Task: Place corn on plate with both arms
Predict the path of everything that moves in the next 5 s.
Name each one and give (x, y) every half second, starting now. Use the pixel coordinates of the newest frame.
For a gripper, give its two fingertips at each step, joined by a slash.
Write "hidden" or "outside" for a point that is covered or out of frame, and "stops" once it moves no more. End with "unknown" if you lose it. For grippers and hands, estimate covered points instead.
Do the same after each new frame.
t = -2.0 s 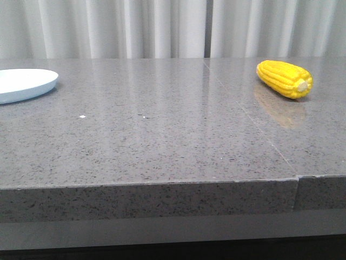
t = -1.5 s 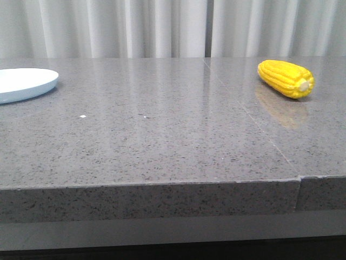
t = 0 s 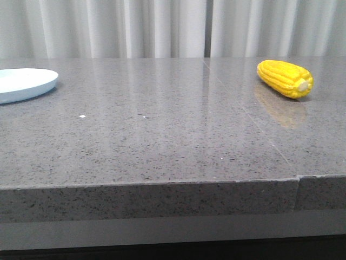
light blue plate: (8, 86) (8, 86) (8, 86) (8, 86) (8, 86) (14, 82) (47, 67) (131, 85) (157, 101) stops
robot's left gripper: outside outside outside outside outside outside outside (84, 65)/(85, 65) (108, 87)/(115, 85) (87, 28)/(111, 23) outside

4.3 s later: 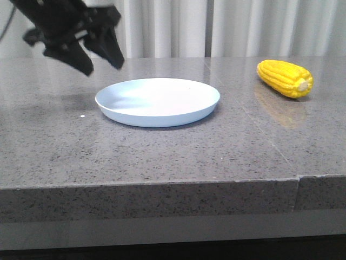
yellow corn cob: (285, 79) (285, 79) (285, 79) (285, 79) (285, 79) (285, 79) (285, 79) (287, 78) (234, 64) (179, 51) (166, 88)
robot's left gripper: (93, 65)/(116, 59) (98, 2)/outside outside outside stops
robot's right gripper: outside outside outside outside outside (313, 36)/outside (273, 64)/(305, 65) (270, 79)/(291, 79) (237, 23)/(259, 24) (162, 50)/(187, 53) (146, 87)/(177, 94)

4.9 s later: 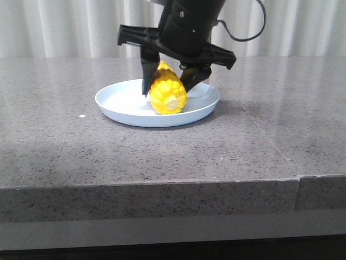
robot's right gripper: (148, 85)/(175, 90) (146, 39)/(184, 46) outside outside outside outside outside outside outside outside outside

